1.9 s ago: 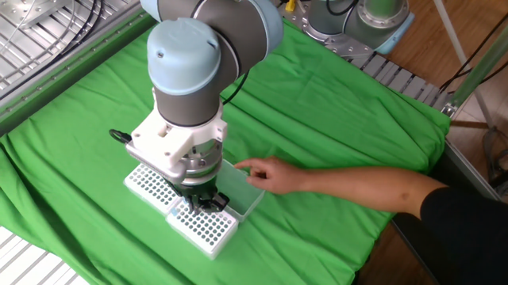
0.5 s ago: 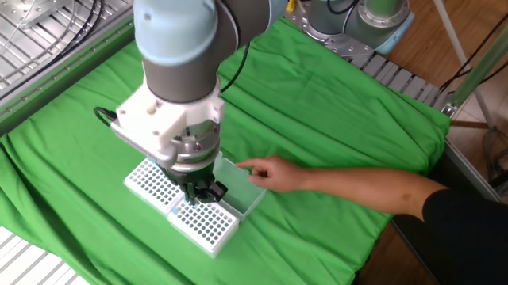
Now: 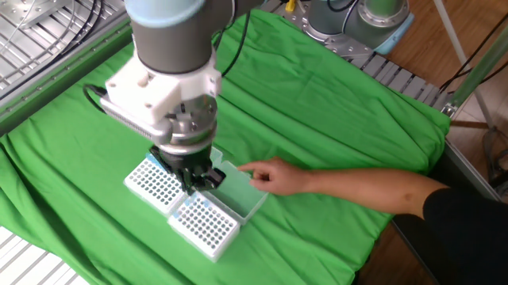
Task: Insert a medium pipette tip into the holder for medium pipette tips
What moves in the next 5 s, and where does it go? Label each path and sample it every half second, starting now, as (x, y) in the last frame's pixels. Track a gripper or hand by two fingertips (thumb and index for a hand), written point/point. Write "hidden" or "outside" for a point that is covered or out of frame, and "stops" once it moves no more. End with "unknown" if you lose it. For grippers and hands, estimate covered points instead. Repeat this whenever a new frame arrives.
white pipette tip box with clear lid: (218, 211) (231, 195) (233, 189) stops
blue pipette tip: (190, 198) (178, 180) (172, 163) (171, 161) (169, 162) (168, 165) stops
blue pipette tip: (177, 215) (193, 201) (194, 194) stops
blue pipette tip: (188, 202) (202, 188) (205, 182) stops
human hand: (250, 182)/(237, 169) (260, 163)/(246, 154) (261, 159)/(248, 149) stops
gripper: (192, 190)/(192, 189) (180, 172)/(180, 172) (173, 154)/(173, 154) (171, 150)/(170, 150) (169, 154)/(169, 153) (169, 157)/(168, 157) (169, 159)/(168, 159) (168, 158)/(167, 158) (167, 159)/(166, 159) (166, 162)/(165, 162) (167, 164)/(165, 164)

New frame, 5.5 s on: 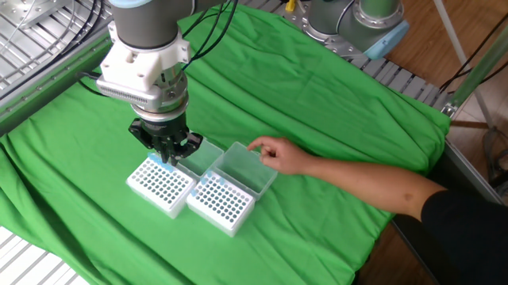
human hand: (260, 158)/(247, 148) (260, 158)/(247, 149) (260, 158)/(247, 149) (260, 158)/(247, 149) (260, 158)/(247, 150) (261, 160)/(249, 153) (264, 163)/(255, 159) stops
gripper: (178, 163)/(167, 160) (188, 168)/(177, 164) (200, 182)/(189, 177) (203, 193)/(192, 188) (201, 197)/(190, 192) (200, 194)/(189, 189) (200, 194)/(189, 189) (200, 196)/(189, 191) (196, 197)/(191, 194) (194, 191)/(193, 191) (194, 180)/(193, 180)

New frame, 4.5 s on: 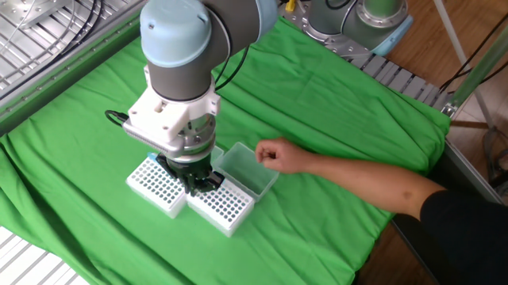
white pipette tip box with clear lid: (233, 188) (232, 187) (239, 177) (244, 171) stops
blue pipette tip: (191, 195) (190, 188) (187, 183) (182, 179) (174, 174) (170, 168) (170, 166) (170, 166) (170, 167) stops
human hand: (264, 162)/(259, 161) (264, 162)/(259, 161) (268, 150)/(264, 149) (271, 138)/(264, 135) (269, 139)/(264, 139) stops
gripper: (194, 191)/(193, 191) (194, 181)/(193, 180) (190, 177)/(190, 177) (185, 174)/(185, 173) (176, 168)/(175, 168) (171, 161)/(171, 161) (171, 159)/(170, 158) (171, 160)/(171, 159) (172, 161)/(171, 161) (174, 163)/(170, 162) (181, 164)/(170, 161)

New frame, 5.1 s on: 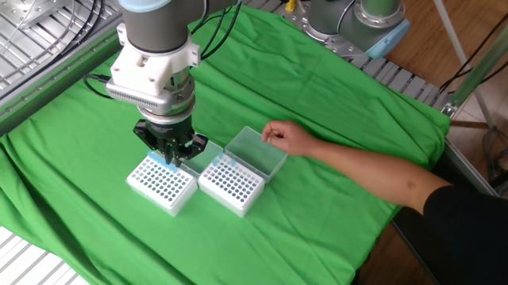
blue pipette tip: (216, 162) (216, 162) (216, 162) (216, 162) (216, 162) (216, 162) (216, 163) (214, 165) (214, 164) (212, 161) (203, 161)
gripper: (182, 164)/(170, 161) (195, 163)/(184, 160) (218, 161)/(203, 155) (223, 161)/(212, 156) (223, 165)/(212, 160) (221, 166)/(213, 162) (220, 165)/(215, 162) (219, 164)/(215, 162) (218, 160)/(214, 159) (215, 155)/(212, 153) (205, 150)/(203, 149)

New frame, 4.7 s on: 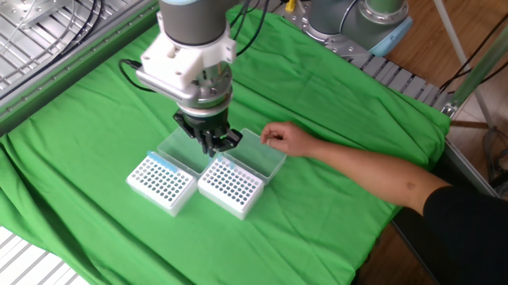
blue pipette tip: (211, 160) (197, 161) (178, 166) (173, 169) (174, 167) (176, 167) stops
gripper: (213, 153)/(211, 152) (200, 151)/(197, 150) (181, 158)/(180, 158) (175, 162)/(174, 161) (176, 161)/(174, 160) (178, 161)/(177, 160) stops

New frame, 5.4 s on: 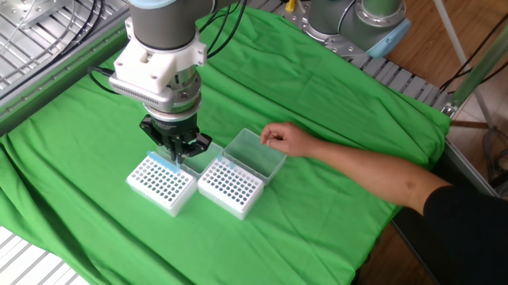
gripper: (181, 159)/(179, 159) (186, 162)/(176, 159) (190, 160)/(178, 157) (211, 159)/(200, 156) (233, 160)/(223, 155) (245, 159)/(233, 153) (245, 162)/(234, 157) (243, 165)/(233, 160) (241, 167)/(231, 162) stops

